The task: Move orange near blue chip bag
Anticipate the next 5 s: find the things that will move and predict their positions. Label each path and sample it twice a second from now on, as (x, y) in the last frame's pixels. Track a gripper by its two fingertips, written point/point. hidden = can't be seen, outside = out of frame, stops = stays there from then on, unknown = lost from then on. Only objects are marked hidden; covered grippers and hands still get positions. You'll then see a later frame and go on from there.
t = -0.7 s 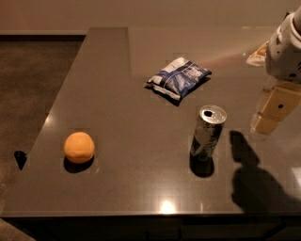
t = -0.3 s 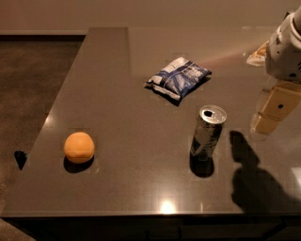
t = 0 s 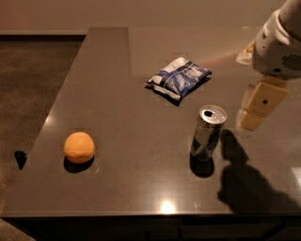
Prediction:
orange: (79, 147) (79, 147) (79, 147) (79, 147) (79, 147) (79, 147) (79, 147) (79, 148) (82, 135) (92, 113) (120, 92)
robot gripper: (242, 133)/(238, 60) (202, 137)/(199, 65) (163, 149)/(159, 76) (130, 161)/(124, 89) (109, 166)/(101, 97) (102, 174)/(92, 107) (95, 181)/(84, 116) (80, 172)/(77, 129) (79, 153)/(78, 120) (89, 129)/(88, 100) (118, 105)/(117, 80)

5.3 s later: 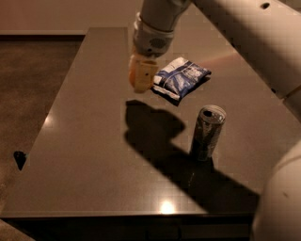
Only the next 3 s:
orange: (142, 78) (167, 71) (183, 71) (196, 73) (203, 78) (202, 85) (198, 89)
robot gripper: (140, 91)/(139, 67) (164, 83)/(164, 62) (179, 83)/(180, 62) (191, 84)/(193, 65) (198, 88)/(200, 69) (197, 94)/(199, 76) (193, 98)/(195, 80)

